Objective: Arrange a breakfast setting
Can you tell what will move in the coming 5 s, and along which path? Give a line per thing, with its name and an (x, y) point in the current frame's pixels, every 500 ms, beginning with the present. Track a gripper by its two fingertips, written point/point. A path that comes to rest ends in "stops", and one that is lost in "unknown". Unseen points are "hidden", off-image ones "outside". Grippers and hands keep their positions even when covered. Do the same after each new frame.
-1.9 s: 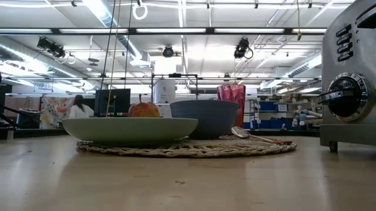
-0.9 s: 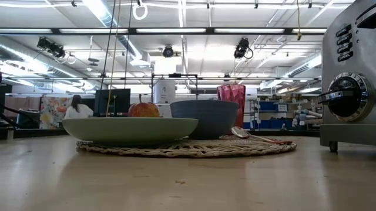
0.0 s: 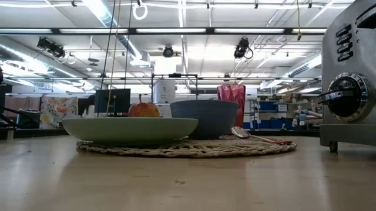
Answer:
white and red cereal box: hidden hidden hidden hidden (193, 1) (192, 6) (154, 26) (108, 53) (102, 65) (96, 76) (92, 83)
robot's left gripper: outside outside outside outside outside outside outside (107, 46)/(109, 46) (94, 69)/(98, 70) (95, 82)/(106, 82) (77, 86)/(94, 85)

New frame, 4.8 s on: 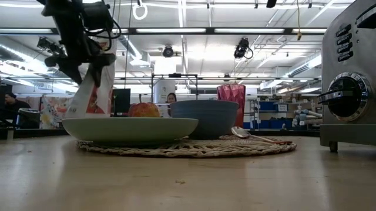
robot's left gripper: (84, 86)/(100, 86) (66, 83)/(84, 84) (56, 82)/(75, 82) (39, 77)/(60, 76) (41, 66)/(63, 58) outside outside outside outside (108, 5)/outside (96, 28)/(92, 23)
robot's right gripper: outside outside outside outside outside outside outside outside outside (308, 4)/(303, 9) (307, 9)/(302, 14)

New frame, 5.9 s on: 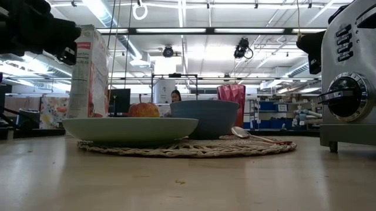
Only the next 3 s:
robot's left gripper: (81, 31)/(73, 26) (94, 49)/(89, 45) (92, 51)/(88, 47) (93, 42)/(88, 37) stops
robot's right gripper: (299, 40)/(295, 44) (297, 43)/(294, 47) (297, 46)/(294, 50) (299, 48)/(295, 51) stops

